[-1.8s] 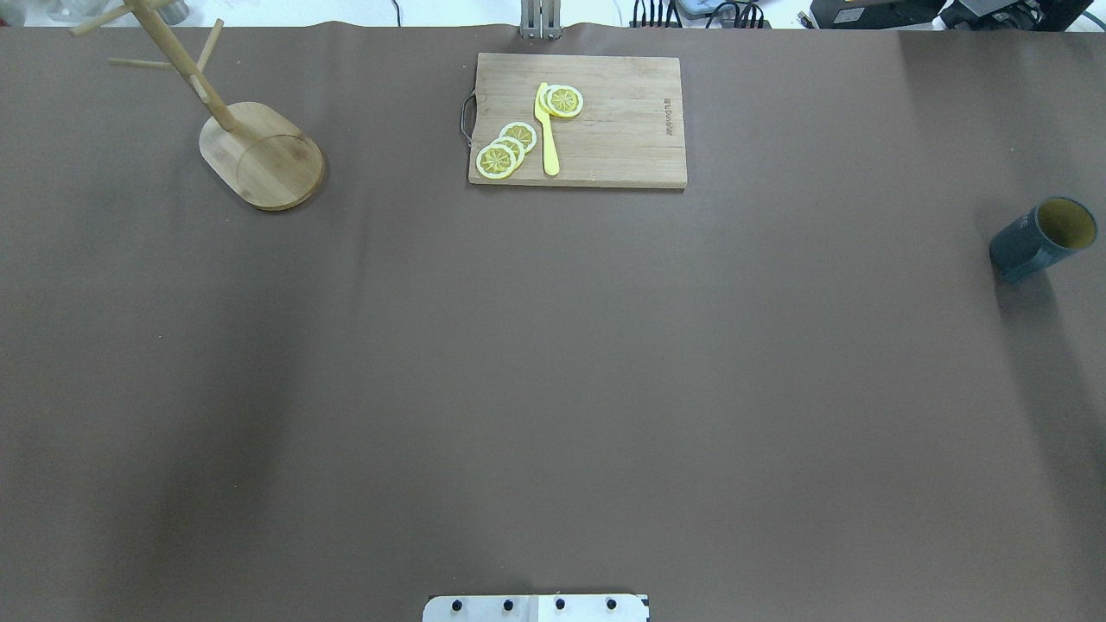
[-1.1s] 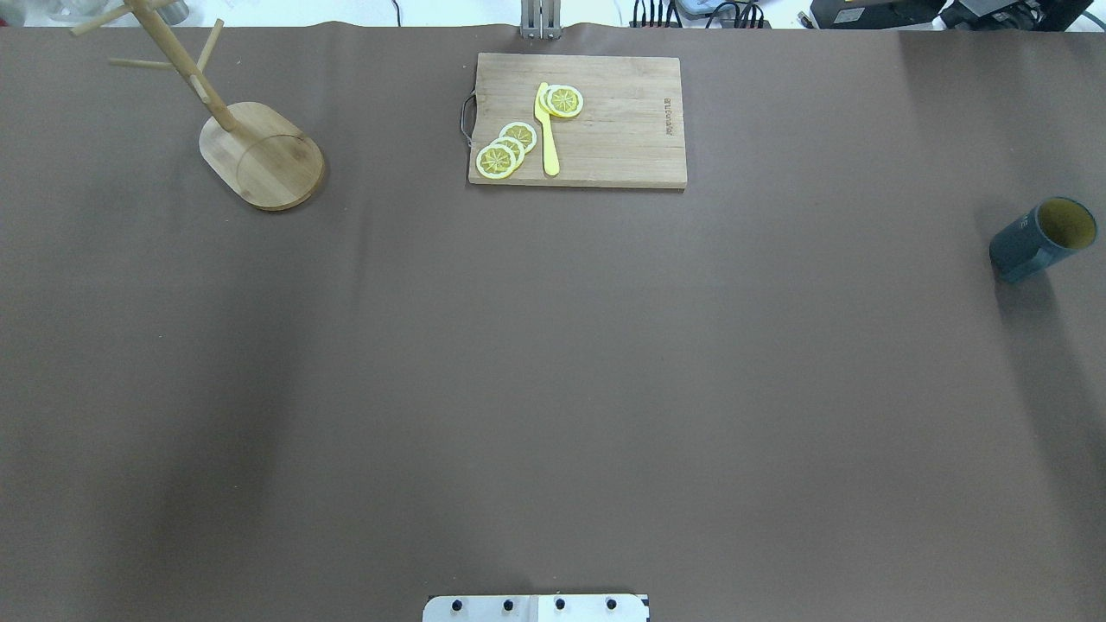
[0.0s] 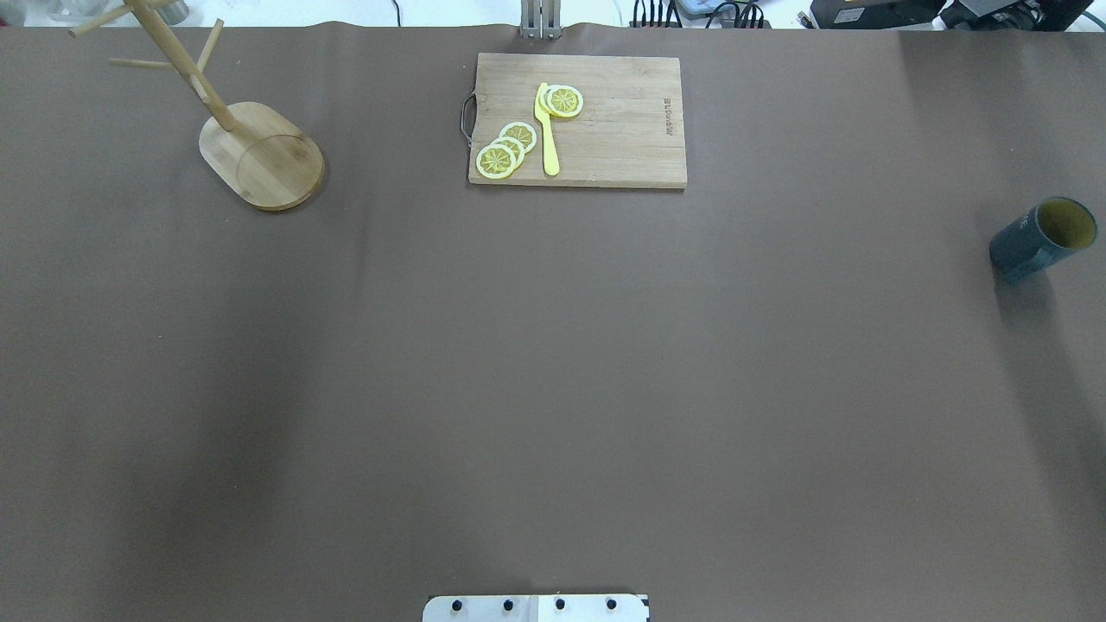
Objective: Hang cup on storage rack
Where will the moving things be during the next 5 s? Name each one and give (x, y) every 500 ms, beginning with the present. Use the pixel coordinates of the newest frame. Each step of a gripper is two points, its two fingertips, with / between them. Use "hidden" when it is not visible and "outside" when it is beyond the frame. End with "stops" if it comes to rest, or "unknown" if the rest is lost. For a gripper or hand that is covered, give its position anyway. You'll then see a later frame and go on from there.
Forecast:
blue cup: (1042, 240) (1042, 240) (1042, 240) (1042, 240) (1042, 240) (1042, 240) (1042, 240) (1037, 235) (1027, 223) (1018, 211) (971, 200)
robot's right gripper: outside outside outside (1089, 198)/outside (1038, 218)/(1095, 205) (1047, 213)/(1104, 201) (1064, 229)/outside (1065, 228)/(1104, 221) (1076, 225)/(1085, 223) (1069, 210)/(1072, 209) (1012, 183)/(1015, 183)

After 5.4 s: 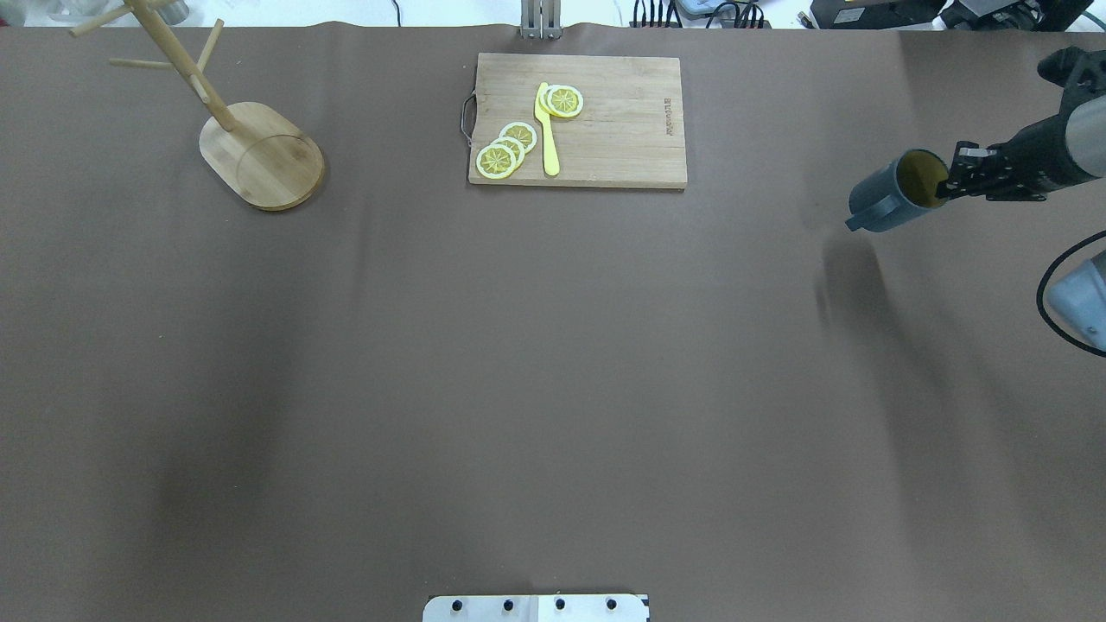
blue cup: (899, 190) (774, 208) (662, 246) (594, 276) hidden hidden hidden (479, 314) stops
robot's left gripper: outside outside outside outside outside outside outside outside outside outside/(23, 216) (110, 194)/(155, 231)
robot's right gripper: (935, 191)/(937, 192) (812, 210)/(814, 212) (694, 253)/(696, 255) (598, 302)/(600, 305) (496, 311)/(497, 313) (477, 326)/(485, 342) (474, 301)/(501, 337) (575, 251)/(633, 292) (699, 208)/(766, 230) (847, 175)/(919, 182) (1017, 160)/(1092, 156)

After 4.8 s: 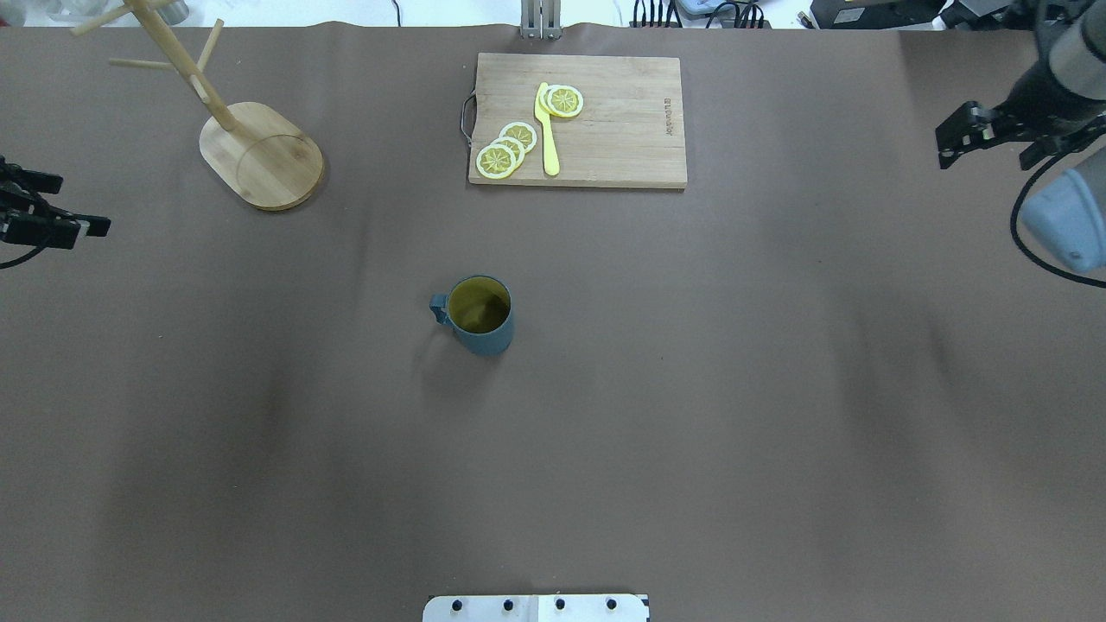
robot's left gripper: (53, 185)/(97, 225) (164, 201)/(210, 237) (262, 224)/(313, 260) (335, 266)/(386, 302) (382, 275)/(431, 308) (389, 286)/(437, 319) (408, 302)/(444, 328) (426, 310)/(447, 325) (435, 309)/(453, 323) stops
robot's right gripper: (932, 163)/(1006, 164) (1101, 167)/outside outside stops

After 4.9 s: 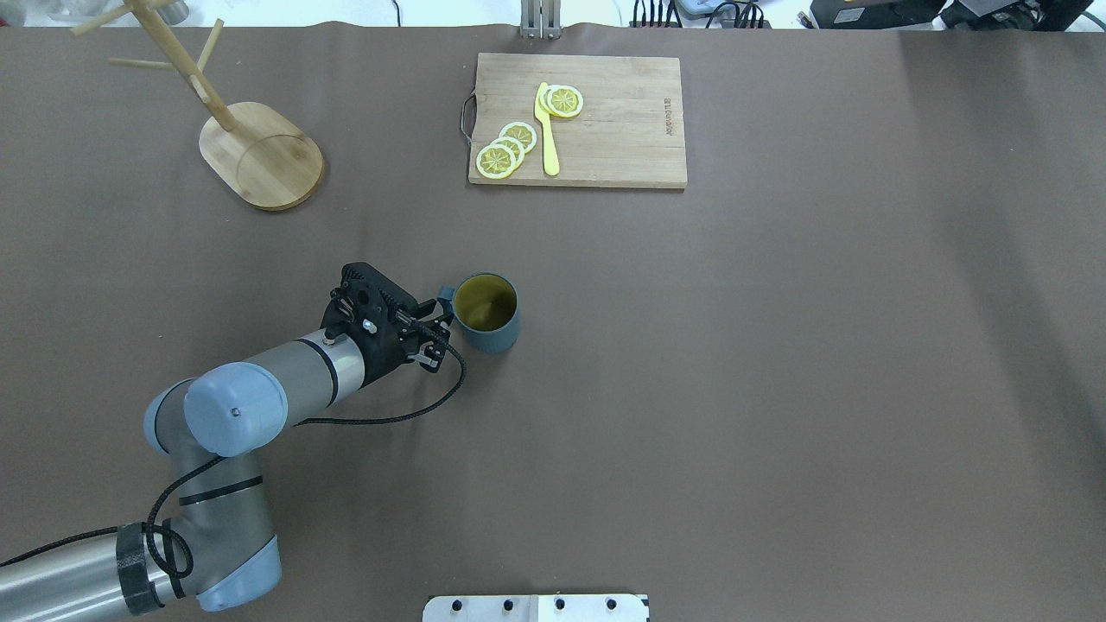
blue cup: (484, 313) (484, 313) (484, 309) (485, 309) (486, 309) (486, 304) (484, 282) (497, 246) (466, 131) (420, 69) (372, 21)
robot's left gripper: (435, 305)/(450, 316) (435, 302)/(451, 313) (434, 284)/(449, 294) (439, 279)/(454, 289) (447, 285)/(457, 292) (452, 284)/(455, 285) (450, 269)/(453, 270) (476, 249)/(478, 248) (470, 186)/(471, 183) (437, 125)/(437, 121) (406, 78)/(405, 75)

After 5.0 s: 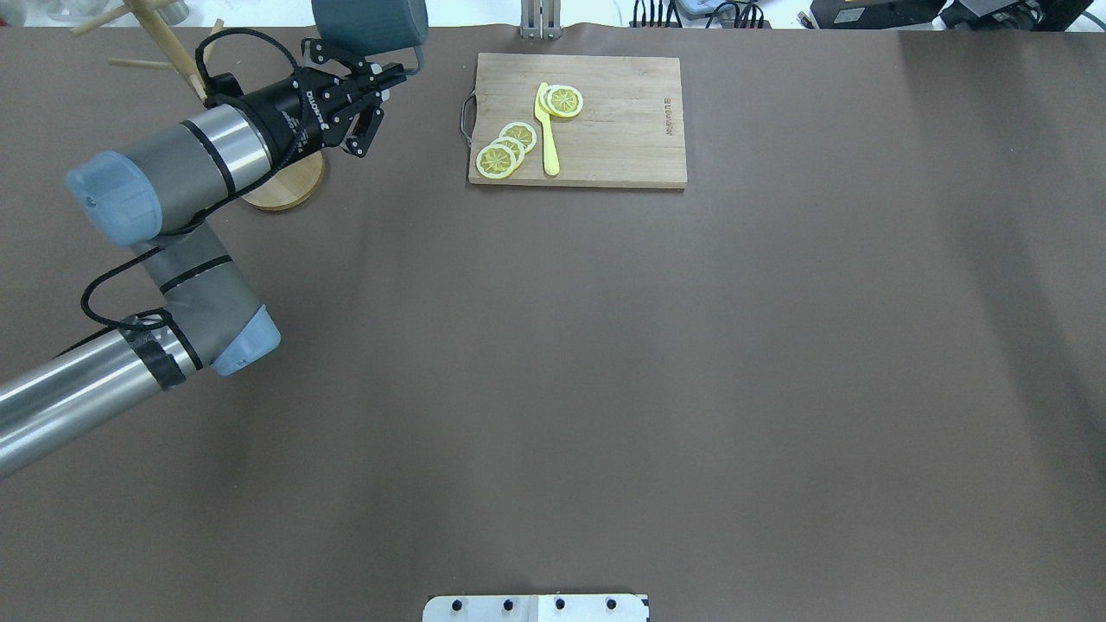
blue cup: (370, 19) hidden (268, 0) (257, 0) (237, 0) (222, 0) (209, 2) (204, 7) (199, 10) (195, 12) (190, 12)
robot's left gripper: (403, 75)/(401, 71) (335, 23)/(332, 19) (318, 27)/(316, 23) (307, 35)/(305, 31) (288, 30)/(286, 27) (271, 30)/(268, 27) (259, 38)/(257, 35) (255, 45)/(253, 41) (250, 52)/(247, 48) stops

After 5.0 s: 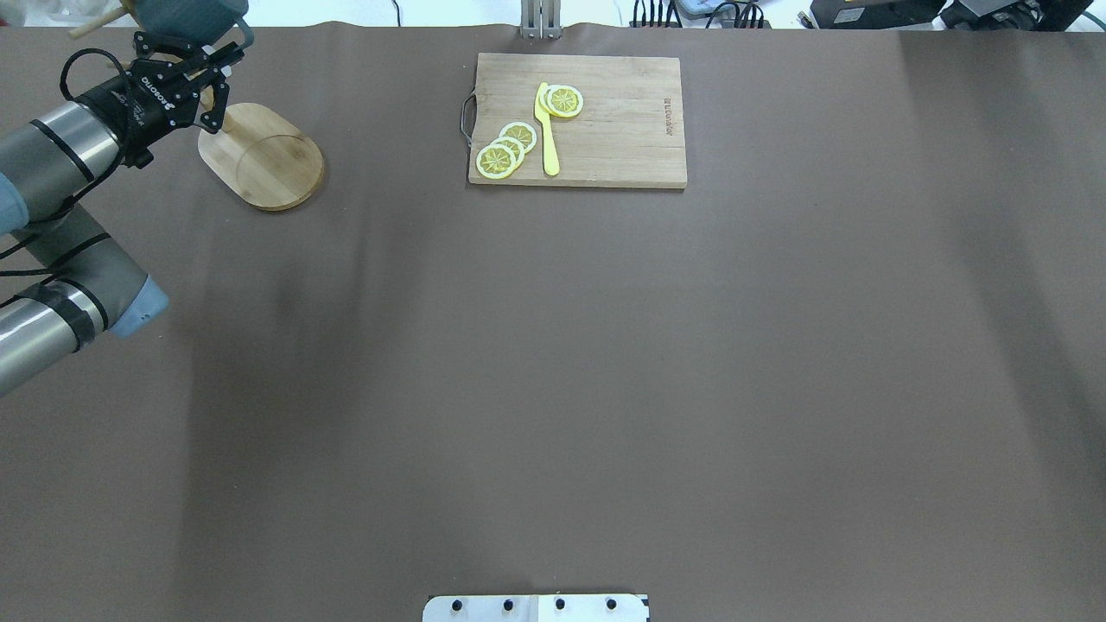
robot's left gripper: (241, 52)/(239, 49) (241, 53)/(237, 48) (254, 78)/(214, 29) (249, 92)/(197, 29) (225, 101)/(168, 33) (205, 107)/(144, 32) (196, 163)/(153, 94) (175, 189)/(156, 157) (154, 195)/(156, 201) (152, 215)/(160, 252) (110, 194)/(121, 241)

